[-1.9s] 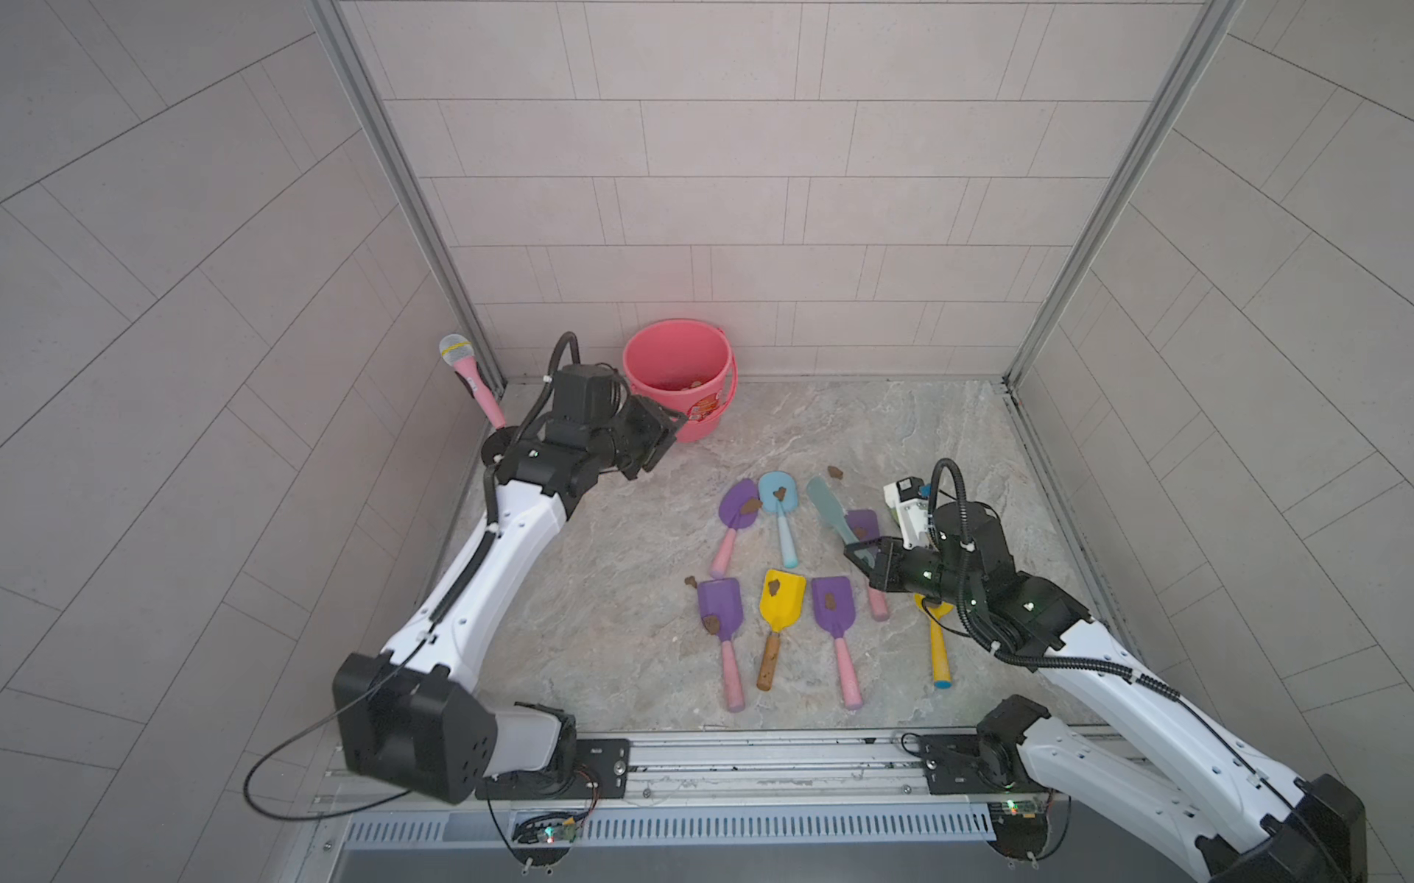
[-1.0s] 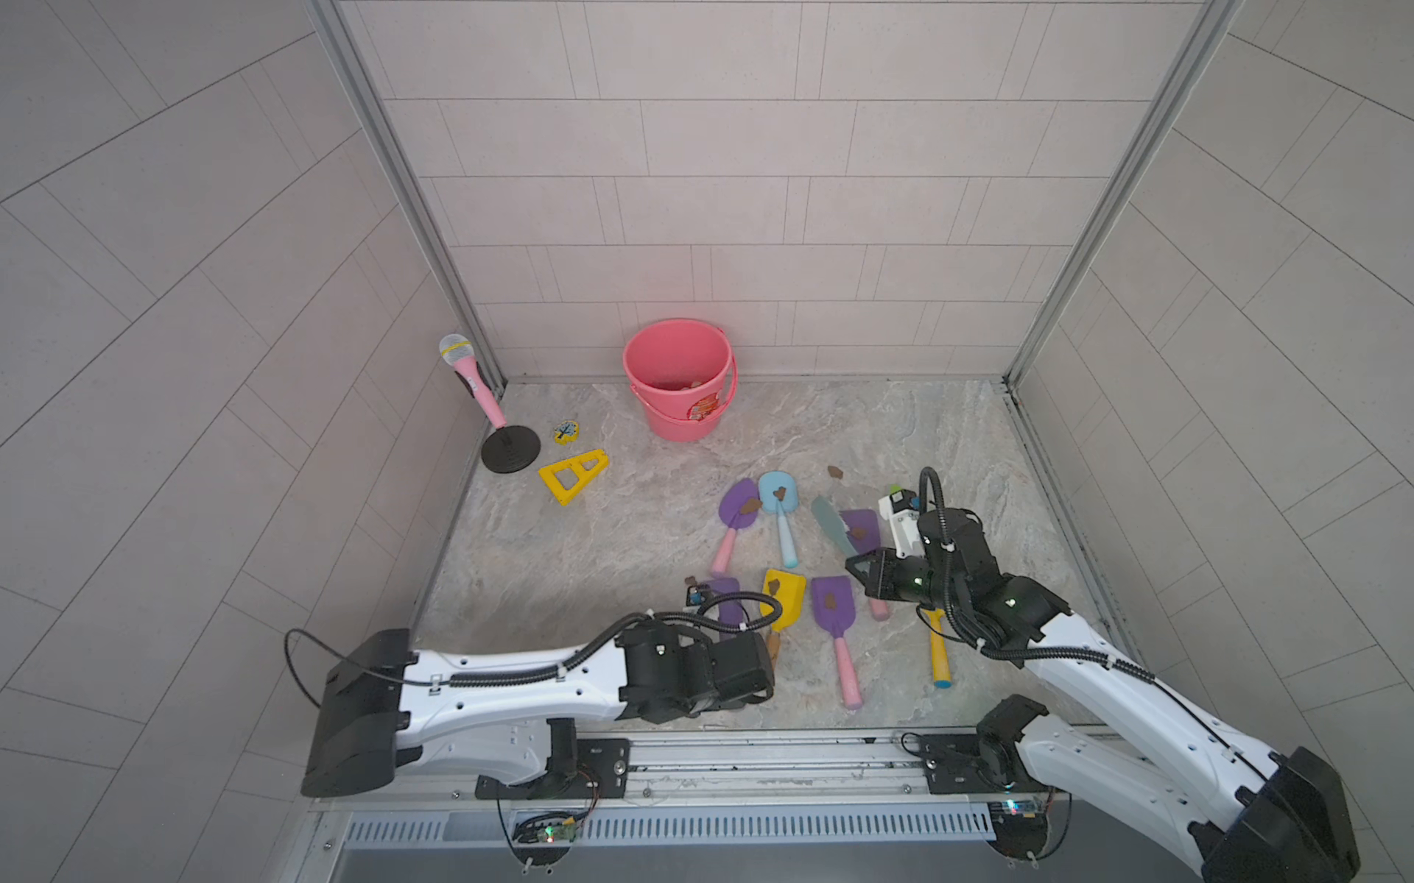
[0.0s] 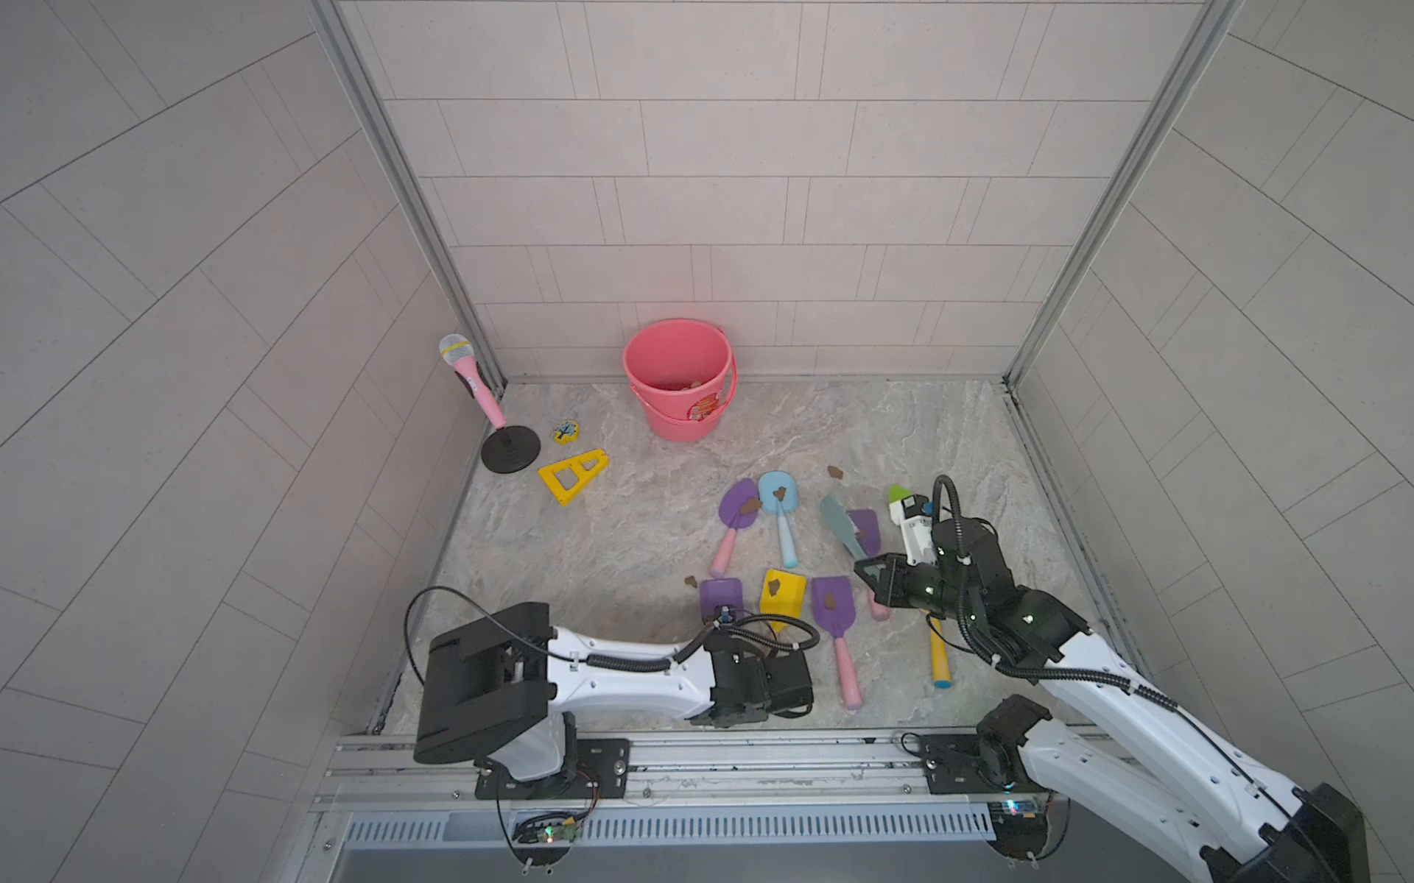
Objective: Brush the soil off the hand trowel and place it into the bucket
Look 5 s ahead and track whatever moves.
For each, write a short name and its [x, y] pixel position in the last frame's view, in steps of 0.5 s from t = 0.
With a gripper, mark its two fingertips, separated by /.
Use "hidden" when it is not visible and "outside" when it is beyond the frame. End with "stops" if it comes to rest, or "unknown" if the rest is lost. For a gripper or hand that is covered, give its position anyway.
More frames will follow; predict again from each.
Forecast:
purple square trowel with pink handle: [725, 634] [725, 631] [713, 623] hidden hidden hidden [707, 605] [704, 605] [699, 605] [685, 587] [694, 587]
pale teal brush: [851, 539] [849, 541] [847, 541] [824, 561] [796, 587] [779, 606] [788, 568] [781, 590] [778, 572] [804, 543] [758, 607]
robot's left gripper: [716, 695]/[742, 693] [718, 694]/[736, 693] [701, 688]/[719, 688] [655, 651]/[673, 657] [658, 633]/[673, 644] stops
robot's right gripper: [857, 566]/[859, 566] [856, 566]/[858, 566] [854, 567]/[856, 567] [828, 567]/[829, 567] [792, 601]/[793, 601] [764, 614]/[765, 614] [785, 579]/[786, 579] [774, 591]/[775, 591] [772, 593]/[772, 593] [816, 566]/[817, 566] [788, 624]/[788, 622]

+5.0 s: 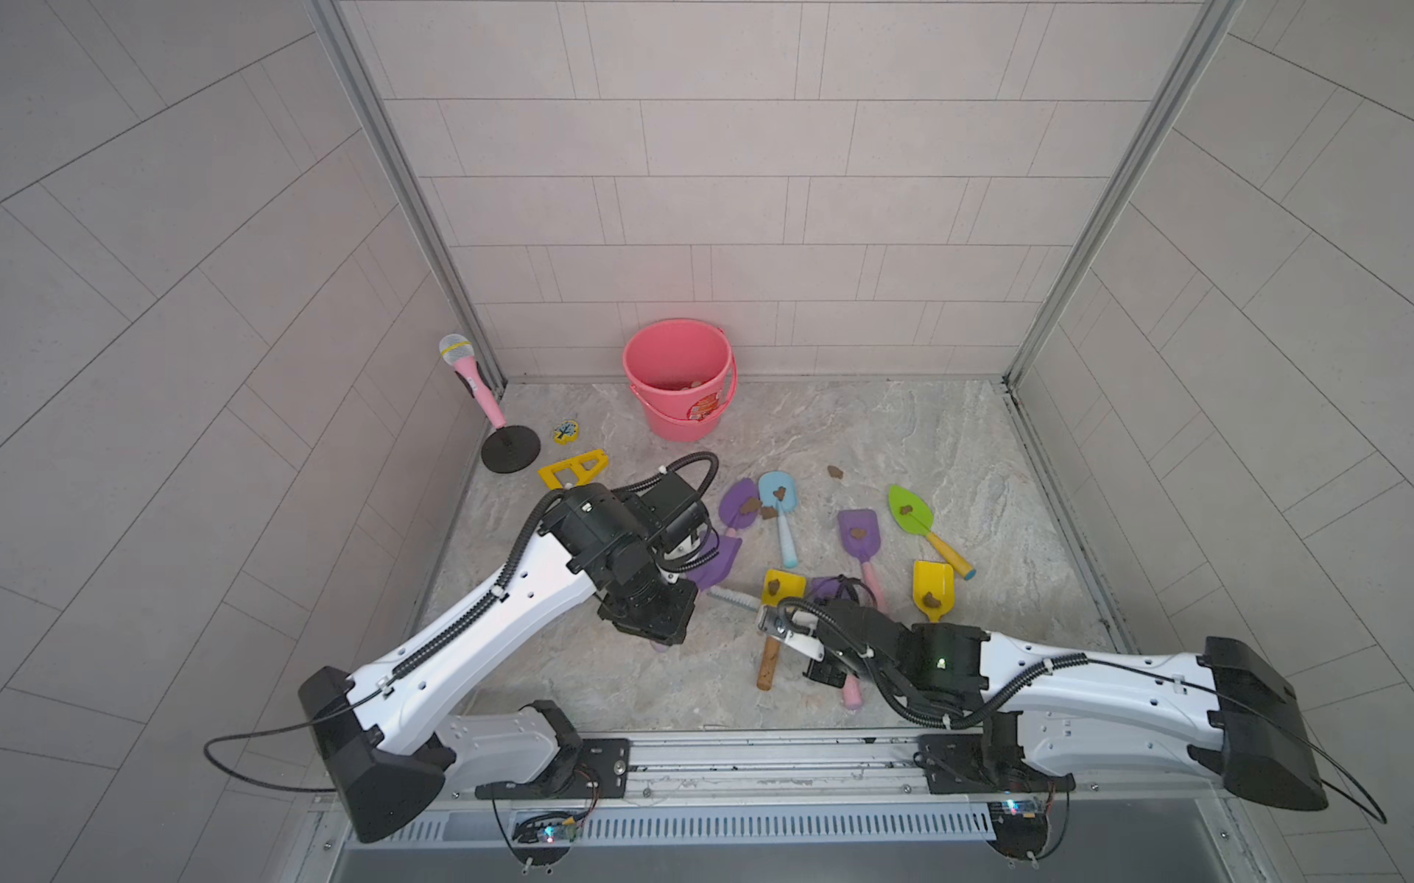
purple square trowel with pink handle: [694, 587] [690, 608] [693, 597] [694, 596] [696, 568] [705, 452] [704, 351] [703, 359] [696, 372] stops
pale teal brush: [758, 607] [758, 615] [772, 585] [759, 599] [776, 551] [805, 513] [826, 517] [830, 510] stops
robot's left gripper: [665, 636]/[683, 641] [657, 665]/[675, 669] [662, 653]/[680, 657] [663, 653]/[681, 656] [658, 655]/[676, 658] [708, 495]/[722, 485] [738, 358]/[742, 342] [735, 356]/[734, 341] [735, 364]/[734, 336] [693, 375]/[705, 355] [679, 517]/[705, 519]
robot's right gripper: [788, 624]/[788, 622] [766, 615]/[766, 613] [787, 589]/[788, 587] [764, 601]/[764, 599] [787, 564]/[788, 561] [824, 534]/[826, 533] [835, 549]/[837, 547] [843, 542]/[845, 541] stops

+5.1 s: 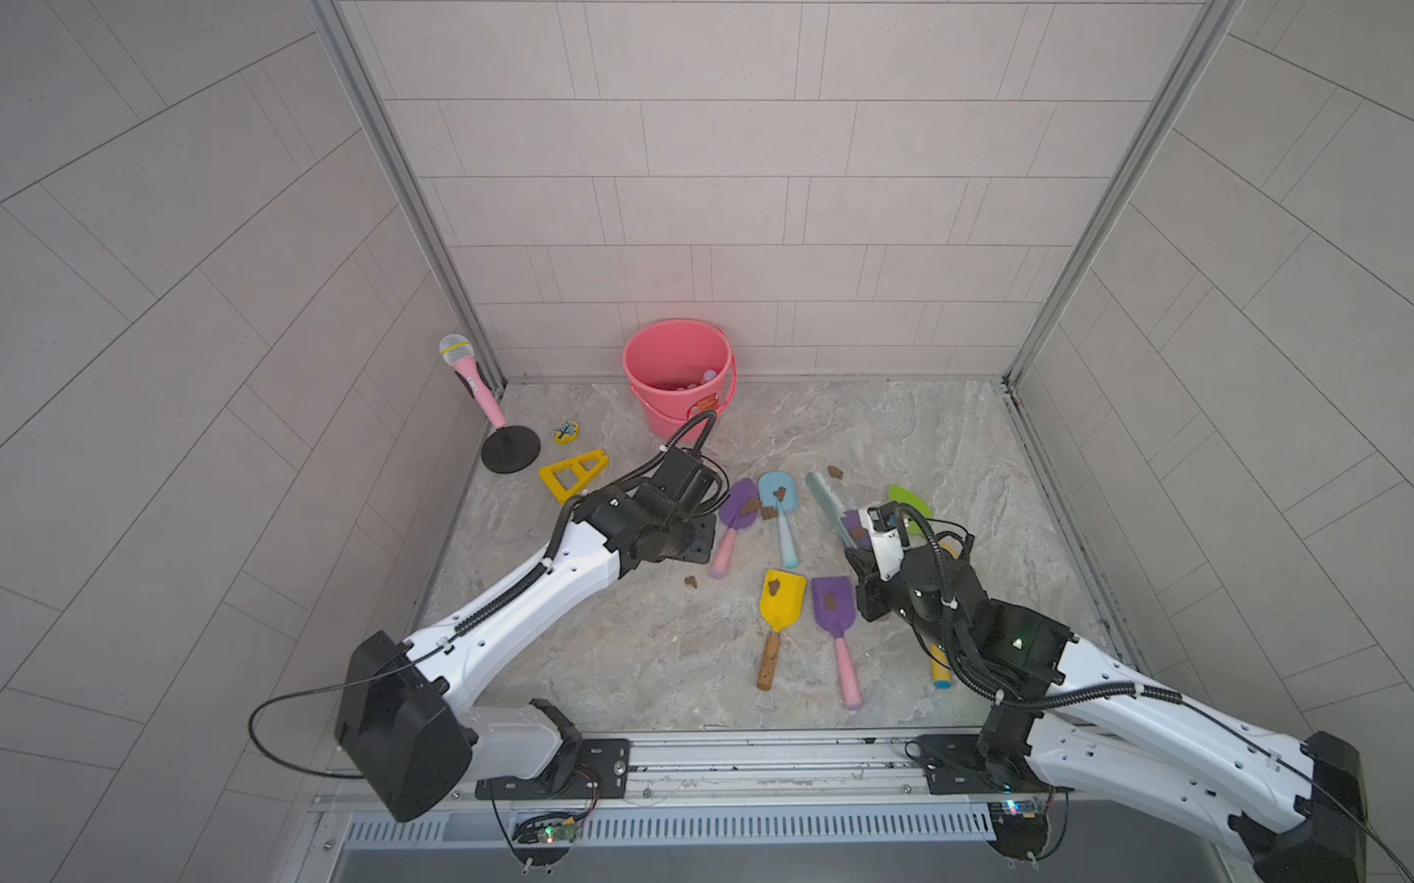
purple pointed trowel with pink handle: [734, 521] [734, 521] hidden hidden [726, 529] [734, 578] [734, 578] hidden hidden hidden [727, 565]
pale teal brush: [837, 517] [840, 521] [842, 521] [842, 522] [834, 533] [800, 570] [791, 594] [790, 582] [787, 575] [803, 563] [830, 535]
robot's left gripper: [679, 532]/[708, 537] [694, 554]/[728, 563] [704, 562]/[730, 568] [708, 562]/[722, 566] [698, 576]/[714, 580] [696, 623]/[712, 630] stops
robot's right gripper: [848, 551]/[851, 550] [853, 554]/[856, 553] [853, 554]/[855, 553] [855, 555]/[857, 554] [848, 552]/[850, 552] [807, 585]/[808, 585] [790, 608]/[791, 608] [805, 576]/[806, 576] [795, 588]/[797, 587] [785, 596]/[786, 596] [835, 553]/[837, 553]

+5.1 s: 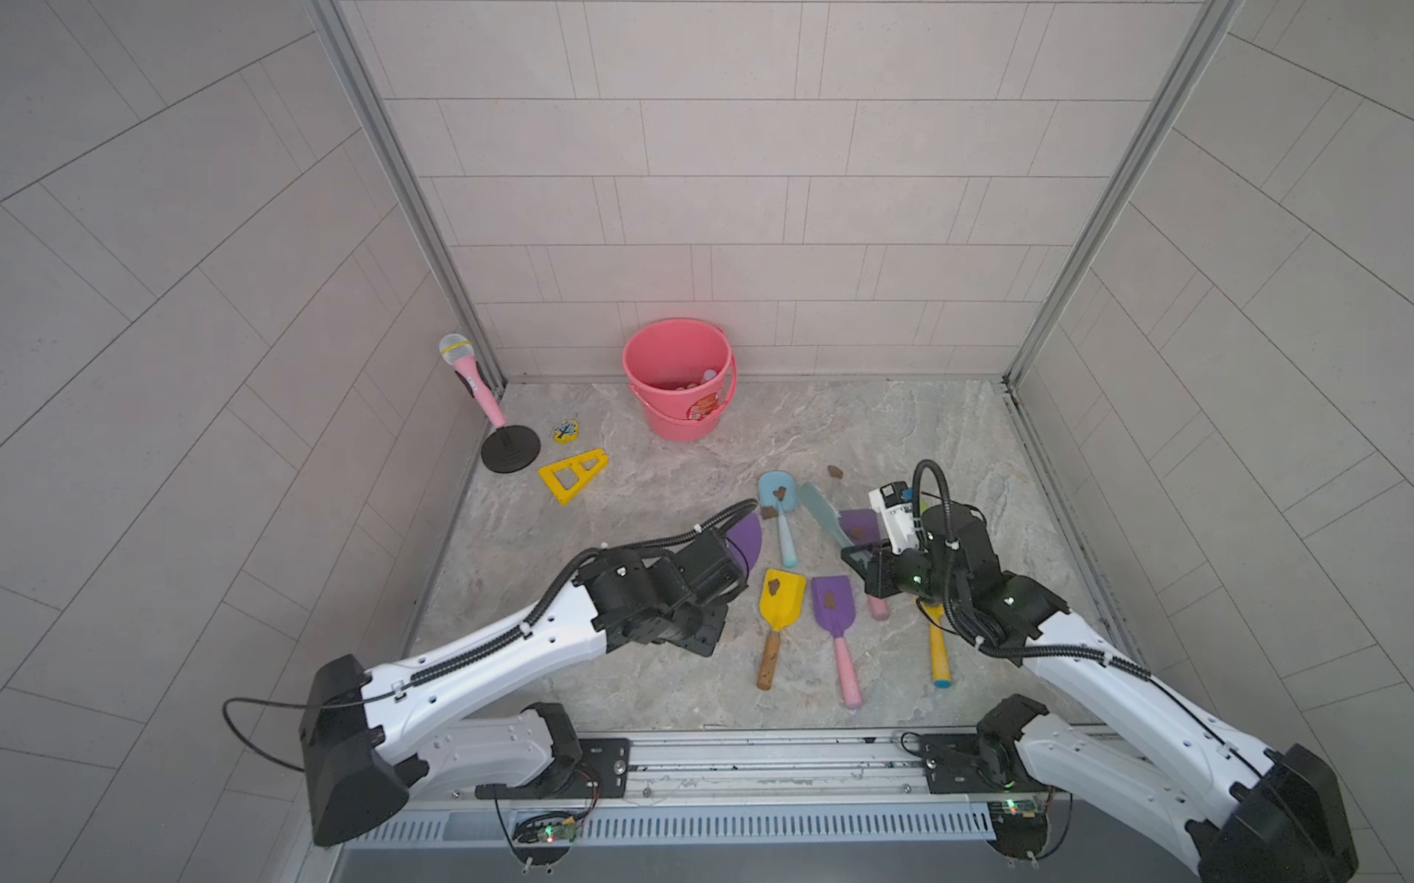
purple pointed trowel with pink handle: [727, 565] [708, 561] [686, 588] [690, 588] [681, 583] [675, 577] [676, 489] [686, 389] [699, 351] [698, 366] [696, 371]
pale teal brush: [835, 530] [775, 586] [744, 607] [756, 572] [745, 584] [746, 579] [789, 525] [823, 505] [837, 517] [837, 525] [839, 529]
robot's left gripper: [695, 621]/[712, 627] [670, 626]/[688, 631] [650, 647]/[668, 653] [660, 652]/[678, 657] [648, 638]/[666, 641] [651, 639]/[669, 642] [655, 596]/[672, 596] [701, 413]/[710, 399] [729, 360]/[732, 345] [726, 368]/[728, 353] [712, 362]/[721, 341]
robot's right gripper: [843, 553]/[845, 553] [797, 609]/[798, 606] [751, 613]/[751, 610] [781, 560]/[781, 557] [756, 597]/[756, 594] [750, 580]/[750, 578] [786, 548]/[787, 546] [843, 536]/[845, 535] [846, 555]/[848, 554] stops

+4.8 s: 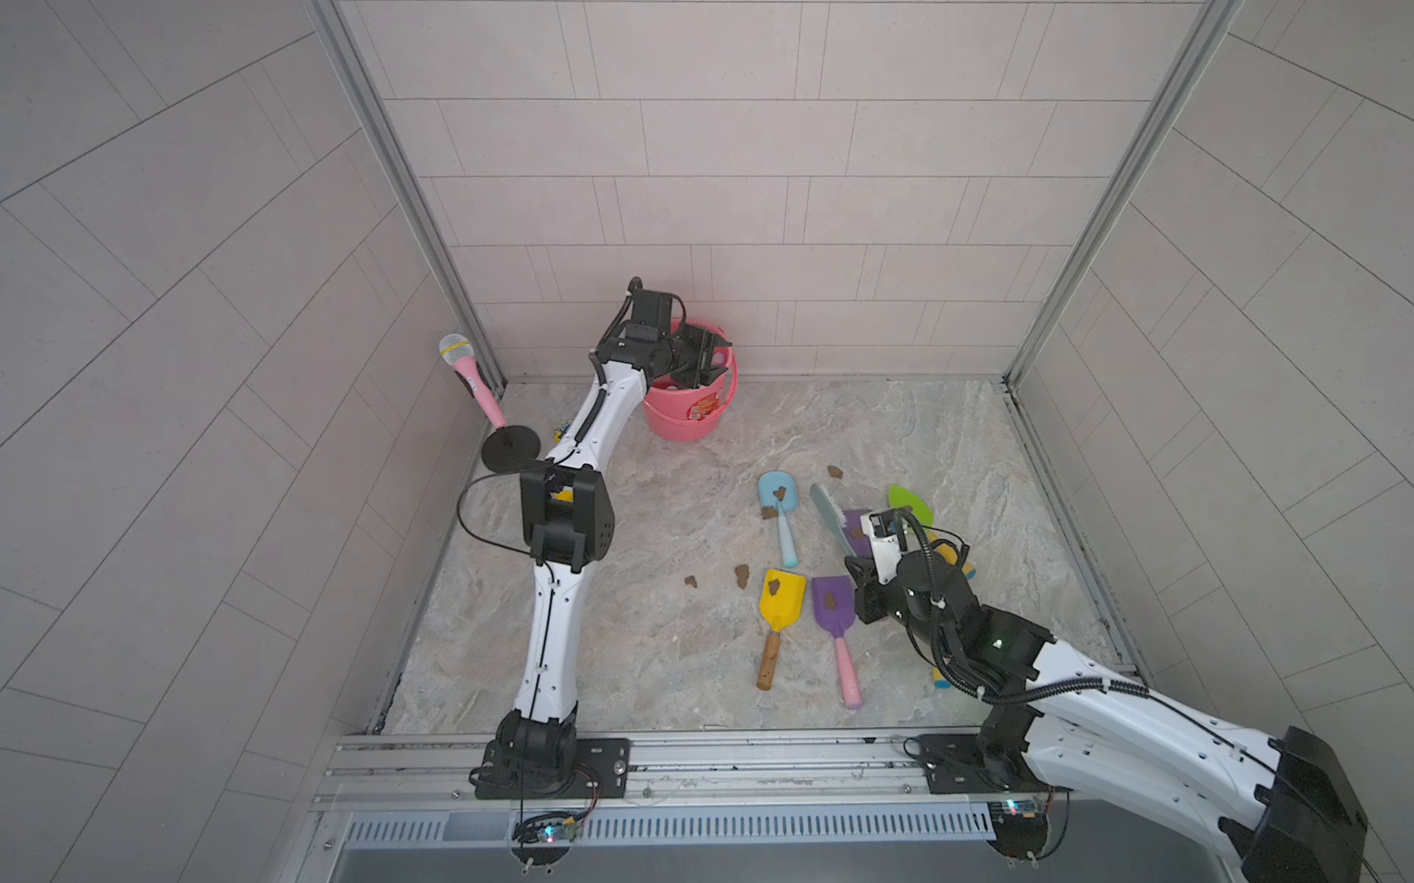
light blue trowel: [782, 510] [782, 510] [782, 510] [782, 510] [782, 510] hidden hidden hidden hidden [706, 551] [710, 549]
pale teal brush: [837, 528] [842, 530] [865, 534] [890, 535] [889, 538] [893, 535] [881, 525] [811, 539] [760, 572] stops
robot's left gripper: [725, 365]/[729, 340] [704, 370]/[721, 356] [774, 509]/[795, 509] [780, 545]/[801, 546] [774, 552]/[795, 552] [769, 548]/[783, 548] [741, 541]/[757, 542] [673, 590]/[690, 596] [661, 596]/[677, 604] stops
robot's right gripper: [848, 560]/[850, 559] [851, 563]/[853, 562] [872, 574]/[874, 573] [895, 577]/[897, 577] [894, 577]/[896, 577] [893, 575]/[895, 575] [898, 558]/[900, 558] [809, 568]/[811, 568] [750, 575]/[751, 576] [765, 562]/[766, 562] [787, 546]/[787, 547]

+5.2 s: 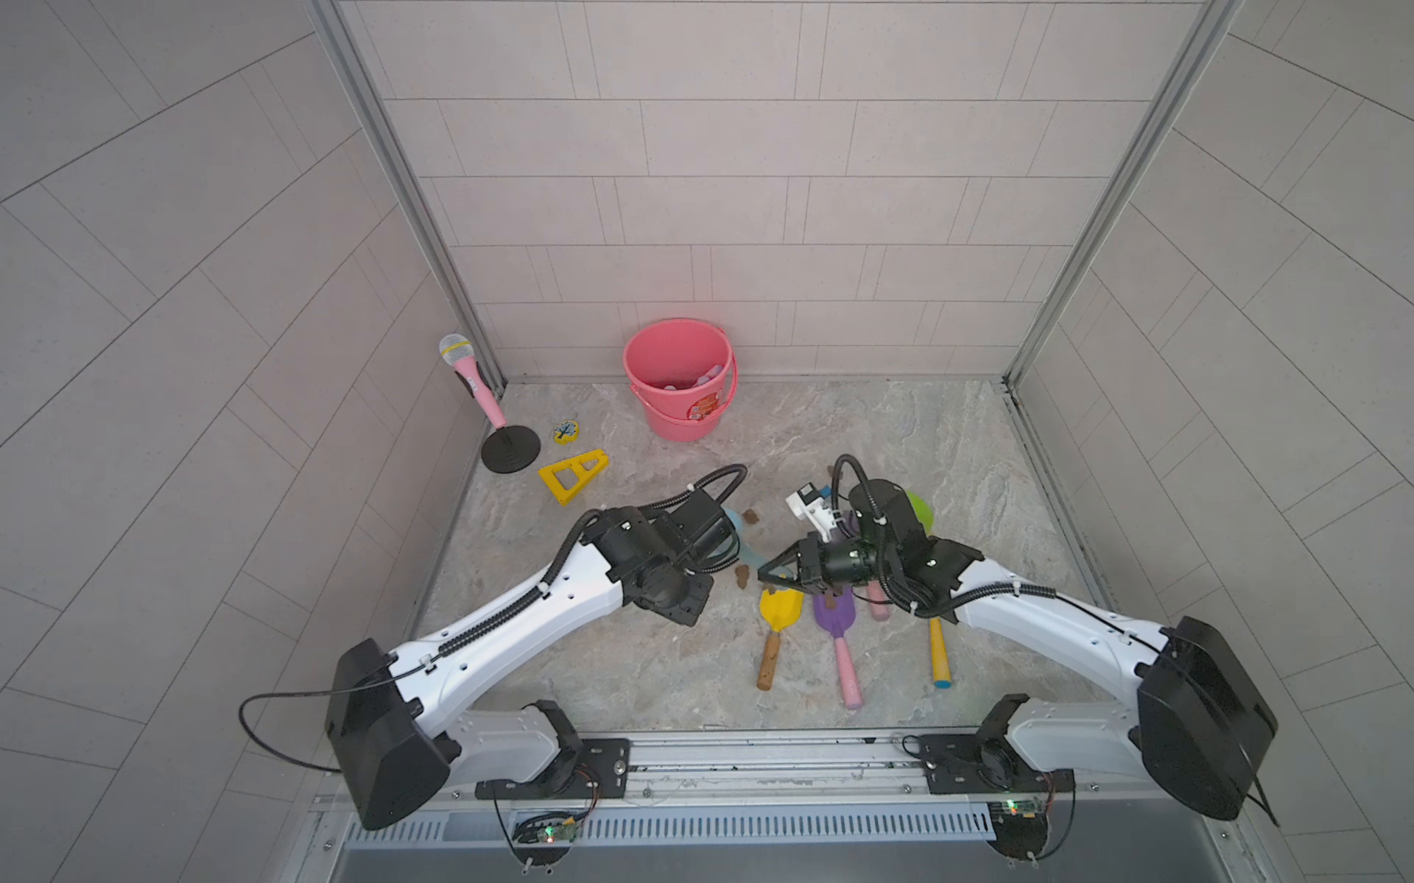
light blue trowel: [711, 547] [712, 547] [716, 541] [720, 540] [718, 555] [721, 544] [720, 538] [723, 541] [718, 477] [707, 371] [692, 344]
pale teal brush: [764, 567] [777, 551] [806, 528] [780, 565] [780, 561] [785, 544] [771, 563] [784, 543] [827, 510] [879, 481] [879, 490]
robot's left gripper: [673, 597]/[688, 604] [674, 598]/[689, 606] [687, 590]/[704, 596] [686, 592]/[703, 596] [691, 602]/[708, 606] [694, 599]/[711, 601] [696, 597]/[713, 598] [703, 592]/[719, 593] [698, 584]/[714, 586] [710, 416]/[721, 407] [705, 363]/[709, 350]
robot's right gripper: [761, 572]/[762, 573] [762, 562]/[763, 563] [831, 540]/[833, 540] [796, 589]/[797, 586] [784, 576]/[784, 574] [827, 556]/[828, 554] [782, 575]/[782, 573] [806, 549]/[807, 547] [853, 519]/[855, 517] [885, 511]/[887, 511] [883, 527]/[885, 526]

